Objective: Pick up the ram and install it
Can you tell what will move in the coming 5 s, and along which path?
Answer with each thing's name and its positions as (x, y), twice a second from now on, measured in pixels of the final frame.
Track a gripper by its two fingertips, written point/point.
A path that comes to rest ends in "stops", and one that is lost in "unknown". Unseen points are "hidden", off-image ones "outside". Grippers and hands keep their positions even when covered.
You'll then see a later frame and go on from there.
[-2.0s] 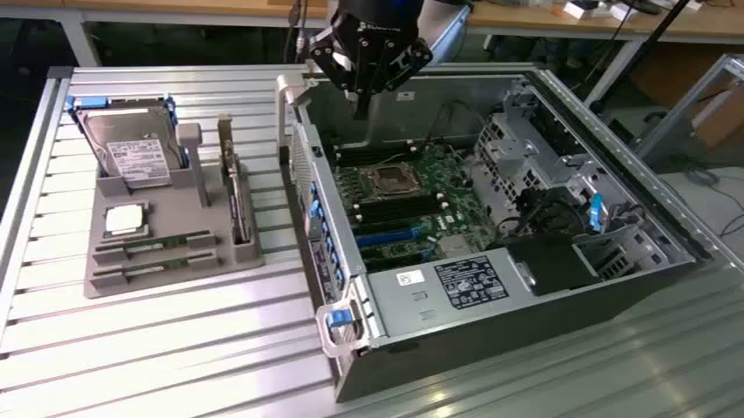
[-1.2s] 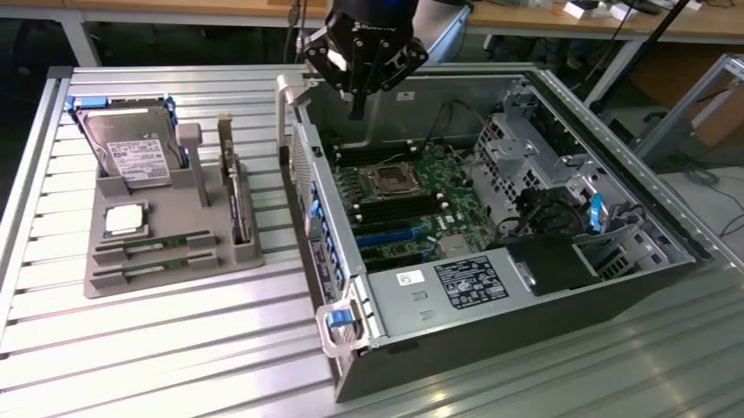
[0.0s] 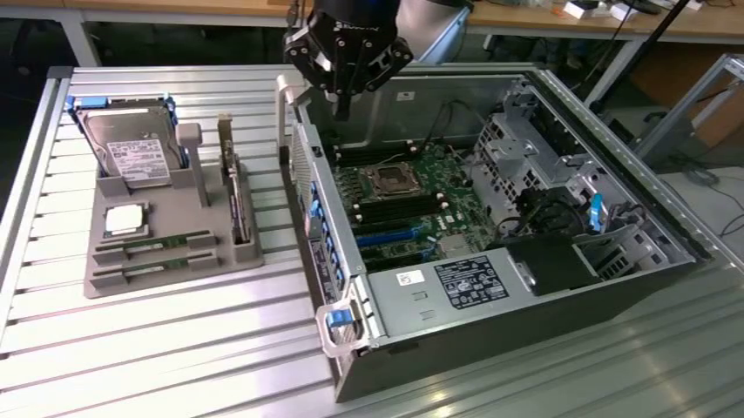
gripper: (342, 115)/(342, 115) (341, 116)/(340, 116) (338, 116)/(338, 116) (336, 116)/(336, 116) (333, 116)/(333, 116) (330, 116)/(330, 116) (328, 116)/(328, 116) (327, 116)/(326, 116) (323, 117)/(323, 117) stops

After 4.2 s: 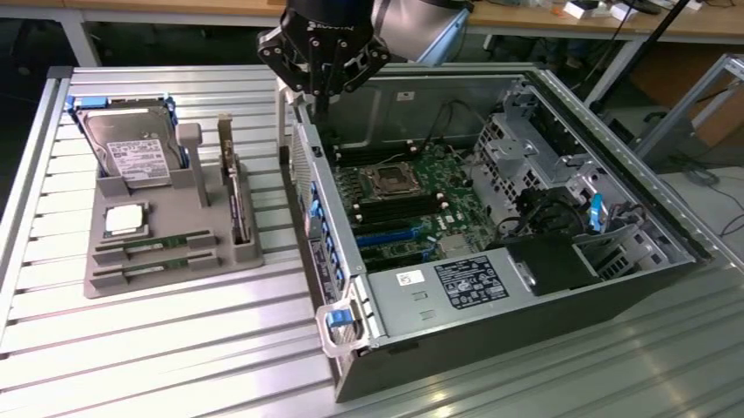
gripper: (322, 117)/(322, 117) (319, 117)/(319, 117) (317, 117)/(317, 117) (315, 117)/(315, 117) (313, 117)/(313, 117) (310, 117)/(310, 117) (307, 118)/(307, 118) (305, 118)/(304, 118) stops

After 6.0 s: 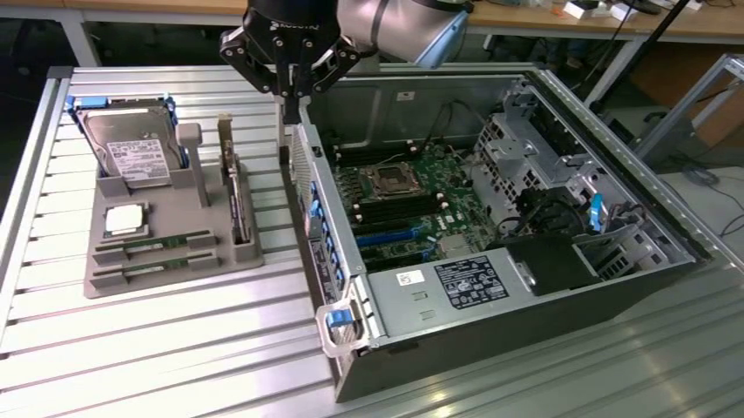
gripper: (294, 118)/(294, 118) (291, 119)/(291, 119) (288, 119)/(288, 119) (285, 119)/(285, 119) (283, 119)/(282, 119) (280, 119)/(280, 119) (278, 119)/(278, 119) (276, 120)/(276, 120) (273, 120)/(273, 120) (269, 120)/(269, 120) (267, 120)/(267, 120)

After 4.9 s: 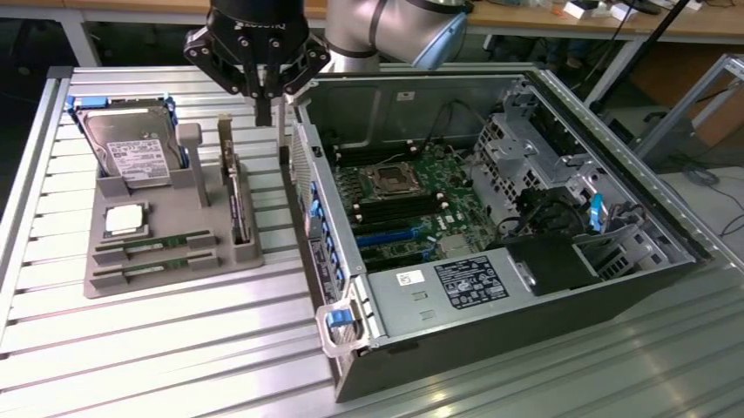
gripper: (267, 120)/(267, 120) (265, 120)/(265, 120) (263, 120)/(263, 120) (259, 121)/(259, 121) (256, 121)/(255, 121) (252, 121)/(252, 121) (248, 121)/(248, 121) (244, 122)/(244, 122) (239, 122)/(239, 122) (235, 122)/(235, 122) (229, 123)/(229, 123)

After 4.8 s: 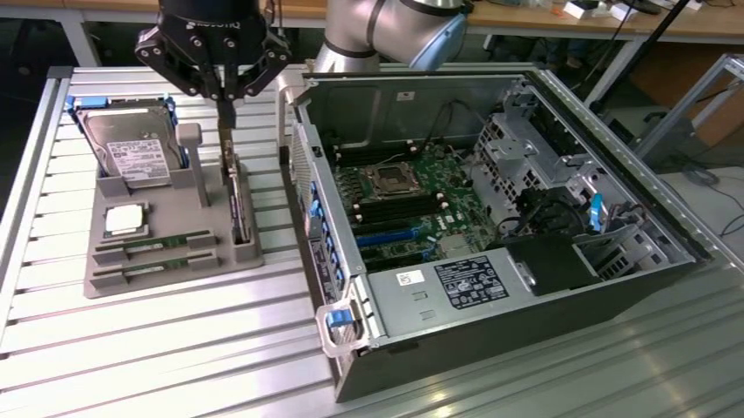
gripper: (232, 122)/(231, 122) (225, 123)/(225, 123) (216, 123)/(216, 123) (205, 124)/(205, 124) (201, 125)/(200, 125) stops

